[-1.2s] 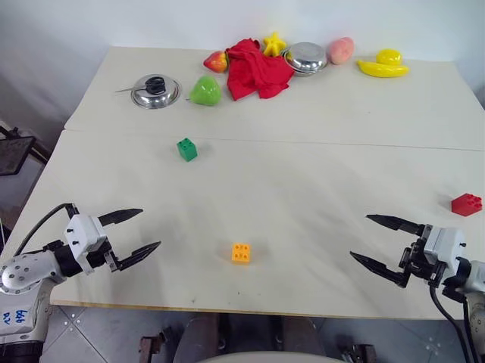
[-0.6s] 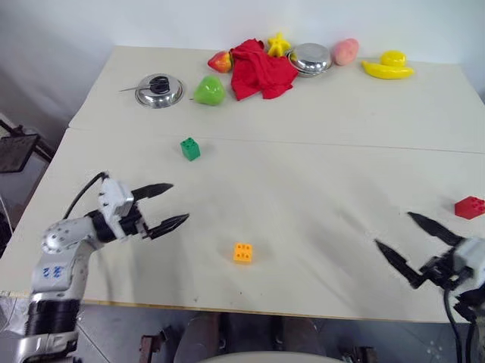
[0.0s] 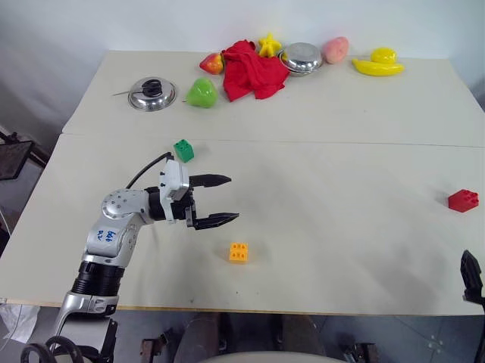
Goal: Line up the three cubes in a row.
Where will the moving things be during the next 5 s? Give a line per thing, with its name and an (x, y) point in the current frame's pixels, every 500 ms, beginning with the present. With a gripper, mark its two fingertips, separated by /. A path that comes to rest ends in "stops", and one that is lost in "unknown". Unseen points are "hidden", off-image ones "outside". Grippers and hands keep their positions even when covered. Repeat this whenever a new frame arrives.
red toy block: (463, 200) (469, 202) (472, 203) (435, 190) (381, 189) (340, 200) (338, 200) (341, 201) (342, 202) stops
green toy block: (183, 150) (189, 149) (191, 148) (187, 148) (187, 148) (188, 148) (185, 148) (189, 148) (191, 147) stops
left gripper: (232, 180)/(239, 215) (232, 175)/(242, 210) (230, 172)/(242, 207) (229, 173)/(241, 209) (224, 181)/(235, 217) (213, 190)/(225, 223) (186, 192)/(200, 223) (111, 206)/(137, 223) (131, 178)/(157, 192) (174, 140)/(196, 153) (186, 140)/(208, 152)
right gripper: (483, 238)/(466, 250) (479, 203)/(463, 208) (472, 196)/(460, 198) (435, 183)/(421, 192) (380, 181)/(371, 197) (338, 187)/(337, 209) (343, 172)/(344, 208) (353, 187)/(345, 229) (354, 191)/(340, 232) (355, 191)/(336, 231) (355, 191)/(333, 228)

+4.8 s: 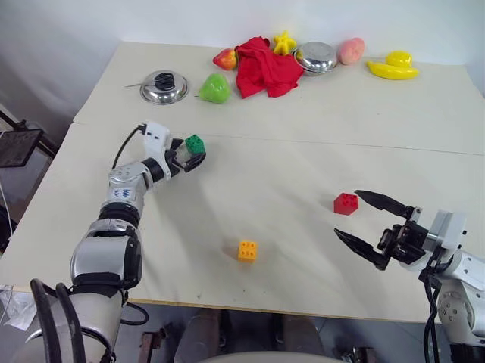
green toy block: (195, 146) (218, 156) (281, 180) (287, 200) (286, 197) (282, 196) (283, 196) (282, 196) (286, 196) stops
orange toy block: (247, 251) (247, 251) (248, 252) (249, 251) (248, 250) (245, 249) (246, 249) (246, 249) (249, 246) (242, 223) (228, 192)
left gripper: (184, 140)/(206, 153) (214, 151)/(231, 163) (282, 175)/(286, 191) (287, 194)/(293, 210) (287, 186)/(292, 210) (244, 179)/(249, 208) (161, 209)/(169, 239) (205, 223)/(207, 260) (241, 231)/(242, 257) (237, 215)/(239, 232) (223, 186)/(225, 201)
right gripper: (355, 191)/(333, 228) (364, 196)/(342, 234) (389, 209)/(367, 247) (403, 228)/(380, 265) (399, 226)/(374, 263) (373, 218)/(356, 259) (339, 224)/(337, 273) (350, 230)/(349, 275) (352, 230)/(349, 275) (355, 229)/(349, 273) (361, 228)/(353, 270)

